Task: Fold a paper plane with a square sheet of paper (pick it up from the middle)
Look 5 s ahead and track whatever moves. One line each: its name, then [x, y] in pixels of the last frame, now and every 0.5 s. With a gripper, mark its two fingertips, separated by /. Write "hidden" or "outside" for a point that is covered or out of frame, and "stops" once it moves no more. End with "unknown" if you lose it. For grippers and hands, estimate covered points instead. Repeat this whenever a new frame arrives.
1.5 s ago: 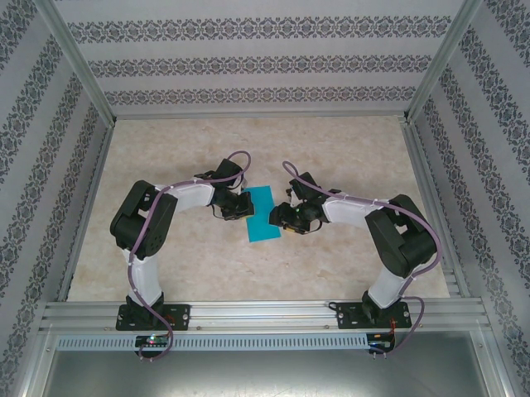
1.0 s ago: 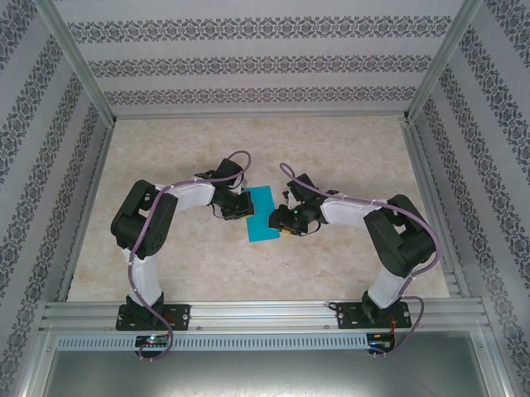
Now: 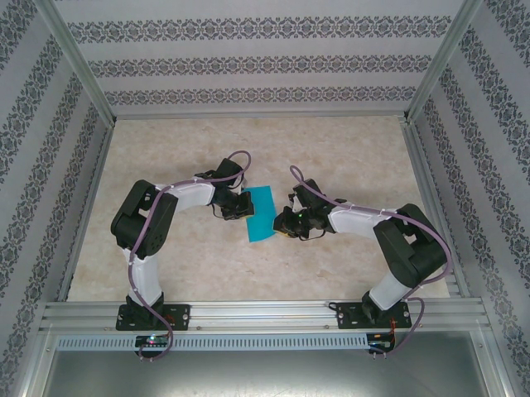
robot's left gripper: [251, 216]/[252, 216] [250, 215]/[253, 214] [249, 211]/[252, 210] [252, 207]/[253, 207] stops
robot's right gripper: [274, 229]/[277, 230] [275, 231]/[275, 231] [273, 236]/[273, 236] [269, 233]/[269, 233] [258, 223]/[258, 223] [255, 219]/[255, 220] stops

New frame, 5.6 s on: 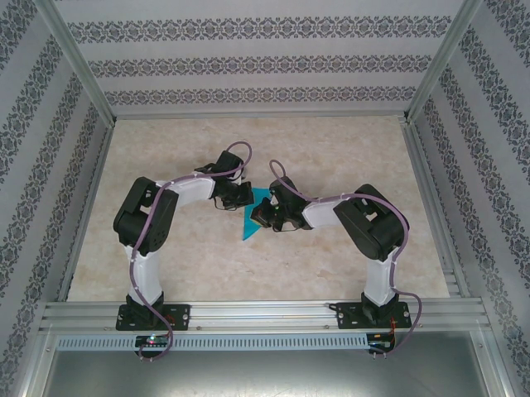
robot's left gripper: [251, 203]/[252, 202] [250, 203]/[251, 203] [250, 203]/[251, 203] [250, 204]/[250, 203] [250, 204]/[250, 203] [227, 194]/[232, 192] [220, 205]/[225, 203] [240, 222]/[241, 222] [249, 231]/[250, 231] [248, 237]/[249, 237] [248, 238]/[249, 238]

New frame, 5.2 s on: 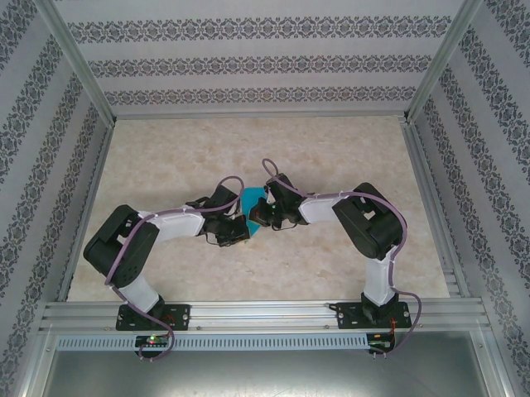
robot's right gripper: [251, 220]/[251, 220] [251, 220]/[251, 220] [252, 219]/[252, 219] [252, 219]/[252, 219] [260, 215]/[261, 215] [257, 226]/[257, 226] [255, 228]/[255, 228] [266, 219]/[266, 219] [273, 208]/[274, 208] [258, 220]/[259, 220] [283, 203]/[283, 203]

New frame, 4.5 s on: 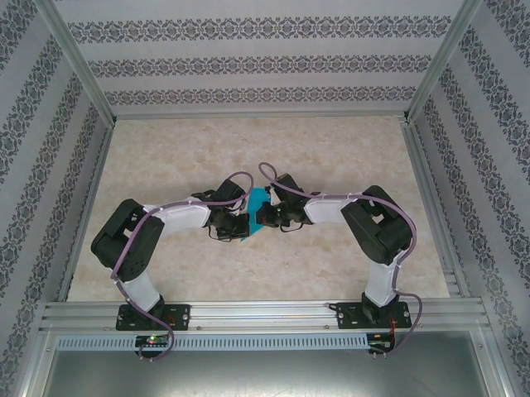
robot's left gripper: [245, 236]/[246, 236] [243, 236]/[244, 236] [242, 236]/[242, 236] [246, 230]/[246, 230] [246, 235]/[247, 235] [234, 244]/[235, 244] [247, 229]/[247, 229] [246, 233]/[246, 232] [244, 234]/[245, 233] [250, 215]/[251, 215] [247, 221]/[248, 221]
robot's right gripper: [258, 220]/[259, 221] [283, 203]/[284, 203] [254, 226]/[254, 226] [256, 225]/[256, 225] [257, 225]/[257, 225] [259, 224]/[259, 224] [259, 224]/[259, 224] [262, 221]/[262, 221] [281, 202]/[284, 203] [277, 204]/[287, 210] [269, 212]/[278, 218]

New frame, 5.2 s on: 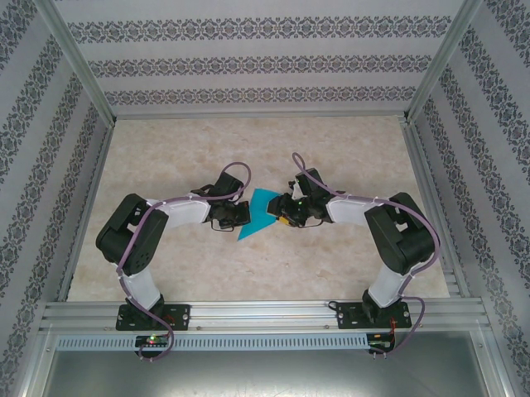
teal folded paper: [261, 210] [261, 210] [261, 210] [261, 210] [261, 210] [265, 208] [272, 200] [276, 193] [279, 203] stops
robot's left gripper: [247, 221]/[248, 221] [247, 221]/[248, 221] [247, 221]/[248, 221] [247, 221]/[248, 221] [246, 221]/[248, 220] [232, 209]/[249, 206] [229, 202]/[253, 199] [236, 201]/[260, 206] [244, 201]/[267, 214] [260, 211]/[273, 224] [265, 210]/[272, 218]
robot's right gripper: [268, 212]/[277, 218] [267, 214]/[276, 220] [265, 213]/[273, 219] [264, 213]/[270, 220] [264, 210]/[267, 215] [269, 213]/[269, 214] [275, 196]/[275, 196] [279, 190]/[279, 191] [278, 200]/[278, 200] stops

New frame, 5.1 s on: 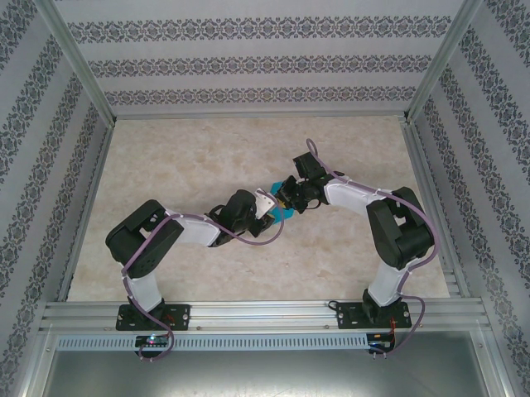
teal folded paper: [280, 204] [282, 206] [284, 209] [284, 214] [283, 217] [281, 217] [278, 216] stops
robot's left gripper: [266, 210]/[272, 217] [268, 212]/[271, 215] [272, 216]/[273, 217] [276, 221]/[276, 221] [276, 225]/[277, 226] [274, 228]/[275, 228] [272, 227]/[273, 227] [271, 226]/[273, 226] [268, 225]/[273, 225] [260, 217]/[267, 216] [265, 220]/[269, 220]
robot's right gripper: [276, 200]/[278, 202] [275, 198]/[281, 206] [288, 179]/[299, 192] [293, 192]/[304, 202] [286, 203]/[295, 210] [283, 210]/[291, 216] [281, 214]/[289, 220] [279, 213]/[288, 219] [275, 211]/[289, 219] stops

